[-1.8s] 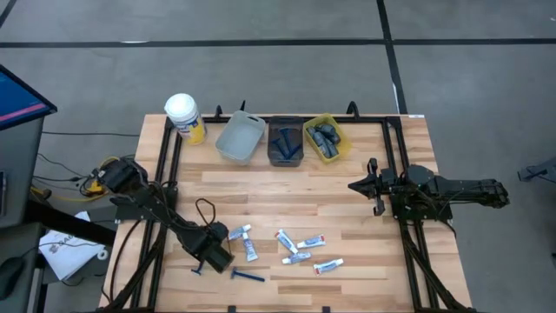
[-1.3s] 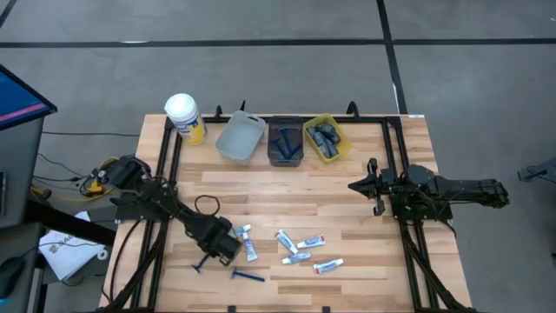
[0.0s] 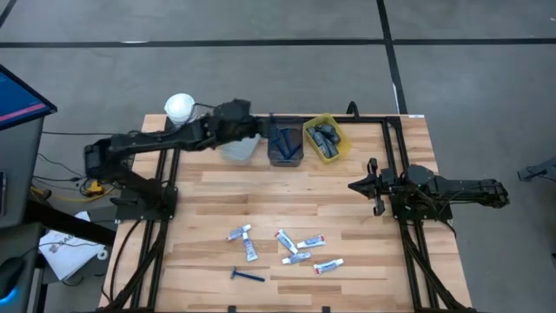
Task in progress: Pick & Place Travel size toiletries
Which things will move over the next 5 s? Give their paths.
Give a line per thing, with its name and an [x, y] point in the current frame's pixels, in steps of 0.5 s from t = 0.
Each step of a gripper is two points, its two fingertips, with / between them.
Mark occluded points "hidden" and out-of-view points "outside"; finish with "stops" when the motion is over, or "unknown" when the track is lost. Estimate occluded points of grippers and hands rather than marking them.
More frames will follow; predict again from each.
blue disposable razor: [271, 127] [279, 135] [284, 139] stops
blue disposable razor: [248, 276] [248, 276] [248, 276] [248, 276] [248, 276] [248, 276] [248, 276] [248, 275] [248, 275] [252, 241] [266, 161]
robot's left gripper: [274, 120]/[274, 121] [285, 126]/[285, 126] [285, 137]/[286, 138] [283, 133]/[288, 138] [272, 181]/[270, 193] [251, 248]/[245, 263] [253, 270]/[248, 283] [249, 273]/[245, 285] [247, 277]/[246, 279] [254, 269]/[254, 271] [267, 142]/[268, 143]

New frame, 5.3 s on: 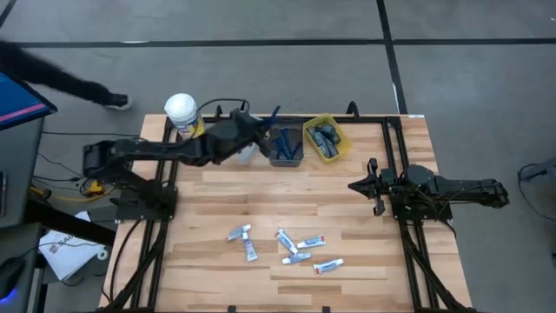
blue disposable razor: [271, 119] [280, 140] [281, 144] stops
small toothpaste tube: [239, 232] [239, 232] [239, 232] [239, 232] [239, 232] [239, 232] [239, 232] [239, 232] [239, 232] [231, 229] [217, 232]
robot's left gripper: [271, 121]/[272, 122] [283, 140]/[284, 141] [283, 145]/[284, 146] [286, 148]/[290, 154] [265, 162]/[268, 173] [234, 218]/[235, 228] [244, 225]/[245, 236] [251, 218]/[253, 227] [249, 220]/[251, 229] [248, 223]/[249, 227] [246, 224]/[246, 224]

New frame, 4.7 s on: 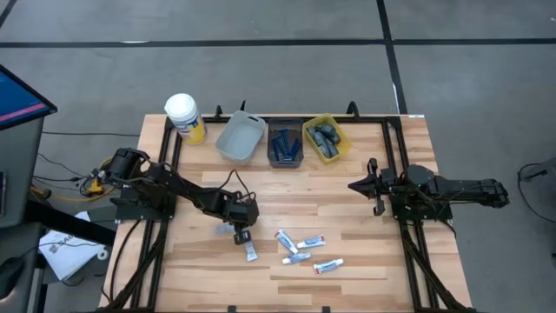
small toothpaste tube: [228, 228] [209, 235] [197, 239] [197, 239] [198, 239] [199, 239] [201, 238] hidden [239, 156] [241, 130] [244, 135]
robot's left gripper: [248, 225]/[248, 226] [233, 220]/[233, 221] [214, 224]/[216, 237] [210, 228]/[213, 241] [203, 230]/[205, 240] [208, 233]/[209, 239] [210, 234]/[210, 237] [227, 220]/[228, 222] [240, 137]/[242, 139] [245, 124]/[248, 126] [246, 134]/[249, 136]

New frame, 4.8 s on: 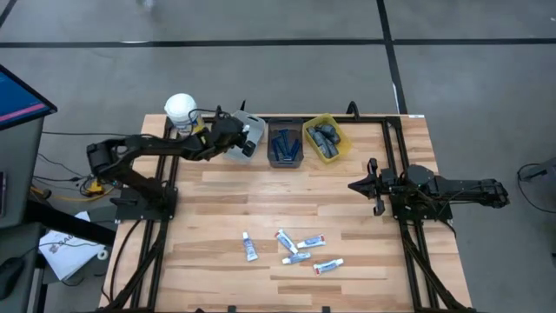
robot's left gripper: [246, 130]/[248, 132] [247, 137]/[250, 139] [246, 132]/[253, 138] [257, 157]/[257, 173] [260, 226]/[252, 241] [255, 243]/[245, 255] [251, 235]/[241, 246] [247, 239]/[236, 248] [245, 236]/[237, 243] [246, 235]/[241, 240] [245, 236]/[242, 239]

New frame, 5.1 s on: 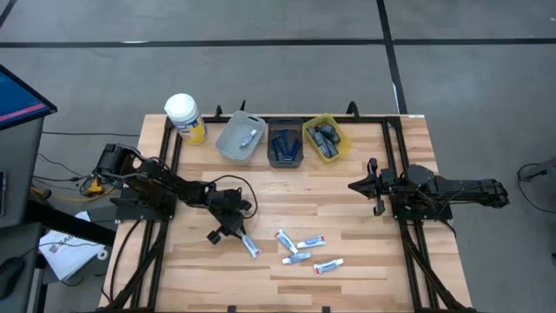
small toothpaste tube: [249, 245] [251, 245] [253, 243] [263, 230] [268, 192] [256, 140] [244, 126] [245, 132] [248, 137] stops
robot's left gripper: [246, 236]/[242, 239] [245, 236]/[244, 238] [246, 234]/[245, 236] [256, 227]/[255, 229] [260, 189]/[261, 191] [244, 139]/[245, 140] [236, 133]/[238, 134] [235, 135]/[239, 137] [241, 134]/[249, 142] [262, 178]/[260, 193] [281, 215]/[274, 230]

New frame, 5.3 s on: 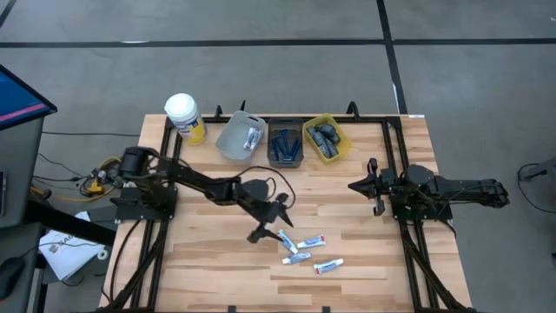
small toothpaste tube: [286, 242] [286, 242] [286, 242] [287, 241] [288, 240] [288, 238] [291, 225] [285, 163] [248, 107] [236, 124] [233, 133]
robot's left gripper: [293, 228]/[284, 242] [297, 242]/[287, 254] [295, 242]/[287, 254] [295, 241]/[288, 251] [294, 243]/[290, 248] [293, 241]/[290, 246] [296, 224]/[294, 230] [287, 158]/[289, 165] [247, 102]/[253, 106] [233, 118]/[238, 120] [231, 129]/[236, 131]

